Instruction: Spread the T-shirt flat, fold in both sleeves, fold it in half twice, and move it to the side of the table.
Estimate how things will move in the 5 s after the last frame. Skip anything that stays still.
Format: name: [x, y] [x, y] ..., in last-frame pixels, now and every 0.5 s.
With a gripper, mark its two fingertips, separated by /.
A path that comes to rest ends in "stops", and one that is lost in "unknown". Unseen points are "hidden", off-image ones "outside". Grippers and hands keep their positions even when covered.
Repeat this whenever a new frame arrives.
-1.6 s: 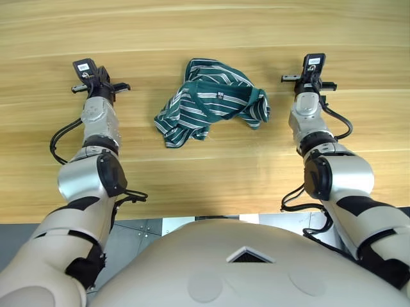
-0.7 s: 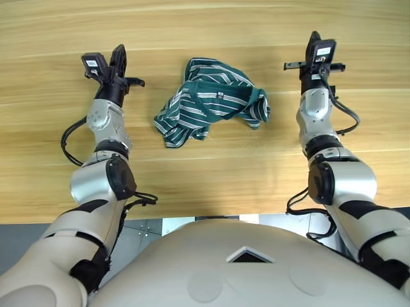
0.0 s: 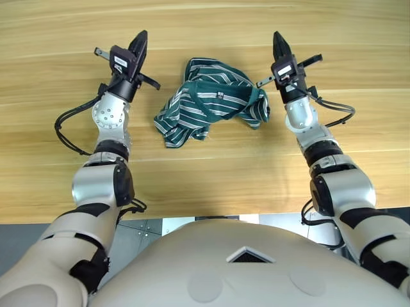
green striped T-shirt: [210, 102] [213, 105] [217, 107] [217, 107] [217, 107] [220, 107] [229, 105] [238, 103] [245, 102] stops
left gripper: [144, 30]/[147, 31] [148, 49]/[151, 51] [152, 68]/[154, 70] [170, 73]/[172, 75] [180, 77]/[183, 80] [178, 85]/[180, 88] [171, 101]/[173, 108] [164, 118]/[166, 129] [160, 126]/[162, 141] [167, 103]/[167, 129] [171, 94]/[172, 127]
right gripper: [275, 32]/[277, 31] [259, 78]/[261, 75] [243, 123]/[245, 120] [249, 69]/[251, 67] [253, 44]/[256, 43] [256, 63]/[259, 60] [256, 86]/[262, 80] [256, 110]/[265, 99] [257, 135]/[268, 121] [266, 164]/[272, 150] [278, 165]/[283, 151]

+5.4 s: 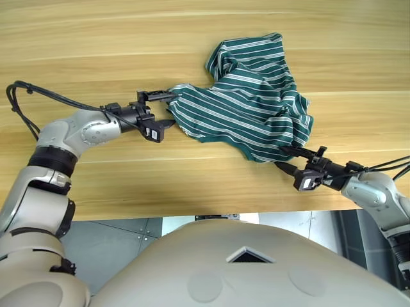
green striped T-shirt: [245, 104] [245, 103] [242, 88] [227, 25] [243, 51] [227, 132] [224, 106] hidden [216, 66] [212, 82] [207, 97]
left gripper: [179, 95]/[177, 121] [179, 111]/[177, 122] [178, 114]/[177, 118] outside outside [106, 80]/[101, 91] [133, 4]/[130, 14] outside [152, 91]/[151, 96] [149, 119]/[148, 124] [146, 147]/[144, 152]
right gripper: [274, 162]/[278, 147] [276, 158]/[278, 153] [285, 148]/[287, 145] outside outside [391, 170]/[386, 162] [356, 63]/[356, 55] outside [300, 116]/[304, 109] [290, 144]/[298, 122] [279, 171]/[293, 135]

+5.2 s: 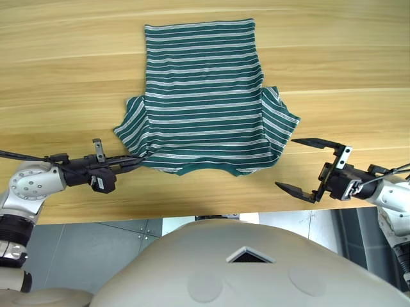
left gripper: [145, 158]/[143, 163] [136, 146]/[138, 163] [127, 135]/[133, 164] [115, 120]/[117, 132] [109, 114]/[113, 134] [104, 109]/[108, 135] [104, 102]/[109, 133] [108, 94]/[113, 129] [114, 102]/[116, 127] [119, 113]/[118, 125] [124, 119]/[123, 122]
right gripper: [275, 182]/[291, 140] [279, 177]/[300, 133] [284, 171]/[308, 126] [284, 159]/[310, 116] [283, 163]/[309, 120] [281, 166]/[308, 124] [280, 168]/[307, 126] [279, 168]/[306, 125] [278, 168]/[305, 125] stops

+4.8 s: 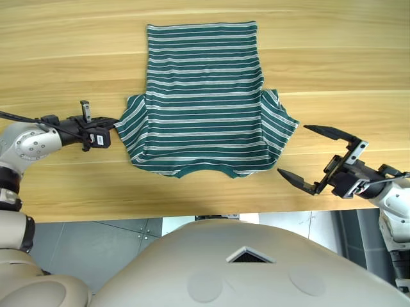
left gripper: [120, 120]/[119, 123] [130, 116]/[129, 120] [138, 115]/[137, 119] [148, 112]/[147, 116] [163, 115]/[162, 119] [174, 115]/[172, 119] [177, 112]/[179, 122] [177, 102]/[181, 126] [177, 92]/[182, 126] [177, 91]/[182, 126] [177, 89]/[182, 125]
right gripper: [277, 169]/[303, 126] [275, 169]/[301, 127] [272, 170]/[297, 128] [268, 170]/[294, 128] [267, 169]/[293, 128] [267, 169]/[293, 128] [274, 163]/[300, 122] [300, 132]/[325, 97] [289, 132]/[304, 99] [290, 129]/[299, 108] [291, 126]/[294, 118]

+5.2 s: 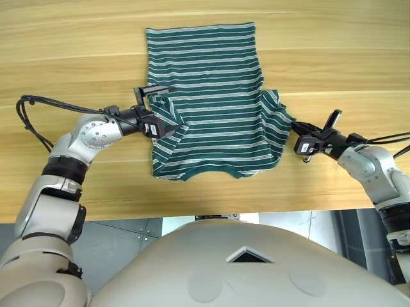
right gripper: [291, 125]/[292, 122] [273, 126]/[275, 122] [256, 127]/[258, 123] [240, 117]/[242, 114] [229, 123]/[230, 120] [223, 122]/[230, 112] [233, 129]/[249, 104] [263, 145]/[282, 111] [275, 144]/[297, 108] [260, 138]/[280, 101] [245, 147]/[263, 109]

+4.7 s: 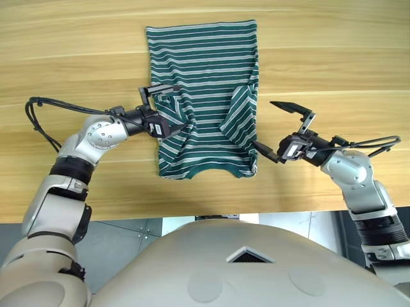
green striped T-shirt: [205, 99] [205, 99] [205, 100] [205, 100] [205, 101] [204, 101] [204, 101] [204, 101] [206, 103] [211, 112] [216, 128]
left gripper: [182, 87]/[187, 124] [182, 87]/[187, 124] [169, 73]/[181, 115] [146, 53]/[168, 100] [154, 106]/[163, 147] [163, 139]/[163, 174] [171, 149]/[167, 176] [173, 167]/[170, 179] [172, 171]/[171, 175] [170, 173]/[169, 177] [169, 179]/[167, 184]
right gripper: [250, 140]/[269, 102] [242, 152]/[259, 114] [238, 154]/[256, 114] [237, 160]/[256, 120] [249, 171]/[259, 135] [253, 177]/[256, 146] [248, 172]/[248, 156] [248, 169]/[248, 165] [252, 175]/[252, 171] [267, 183]/[267, 179] [275, 195]/[275, 190]

